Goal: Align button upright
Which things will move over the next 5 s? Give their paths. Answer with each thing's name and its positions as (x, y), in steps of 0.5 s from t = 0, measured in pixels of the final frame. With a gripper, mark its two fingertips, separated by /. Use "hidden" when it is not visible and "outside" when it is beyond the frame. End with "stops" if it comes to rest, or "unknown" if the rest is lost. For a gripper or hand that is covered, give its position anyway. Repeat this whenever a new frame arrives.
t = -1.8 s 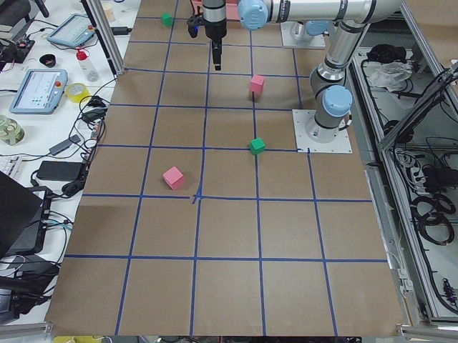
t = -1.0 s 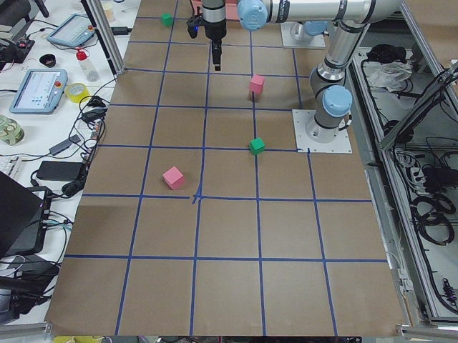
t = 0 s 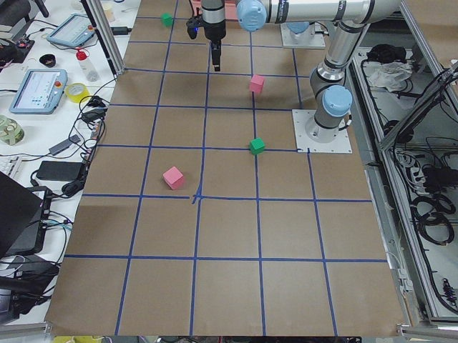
robot's right gripper: outside outside outside outside outside (220, 0)/outside (219, 2)/outside (218, 8)/(215, 0) (219, 10)/(216, 3) (219, 10)/(217, 6) (217, 5)/(216, 3)

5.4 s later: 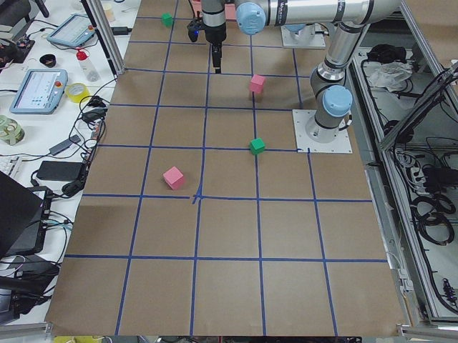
yellow-capped push button: hidden hidden hidden (203, 47) (206, 56) (210, 66) (212, 69) stops
robot's right gripper: outside outside (199, 14)/(199, 11) (201, 51)/(202, 47) (207, 68)/(207, 64) (208, 71)/(209, 68) (210, 74)/(210, 70) (212, 75)/(212, 69) (209, 64)/(208, 54) (210, 29)/(210, 19) (222, 2)/outside

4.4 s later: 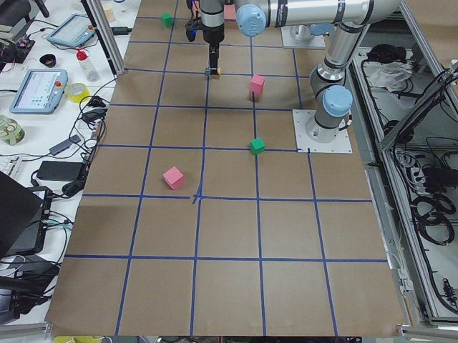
robot's left gripper: (215, 74)/(215, 60) (216, 75)/(216, 61) (214, 74)/(215, 61) (216, 72)/(214, 58) (222, 70)/(218, 56) (221, 71)/(216, 58) (218, 74)/(214, 61) (216, 77)/(213, 65) (215, 76)/(213, 68) (213, 69)/(212, 65) (213, 62)/(209, 58)
robot's right gripper: (209, 35)/(208, 25) (220, 4)/outside outside outside outside stops

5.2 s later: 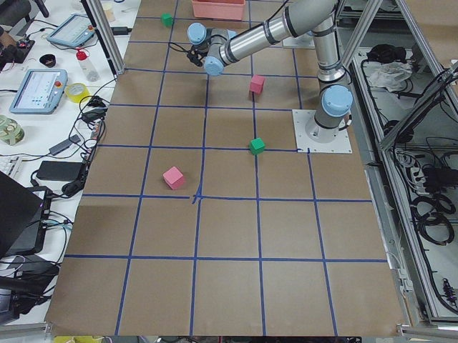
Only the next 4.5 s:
robot's left gripper: (213, 58)/(209, 55) (215, 56)/(210, 53) (215, 60)/(210, 58) (215, 65)/(210, 64) (216, 66)/(208, 65) (218, 68)/(202, 64) (205, 68)/(189, 62) (197, 87)/(186, 74) (201, 83)/(196, 70) (203, 68)/(201, 53)

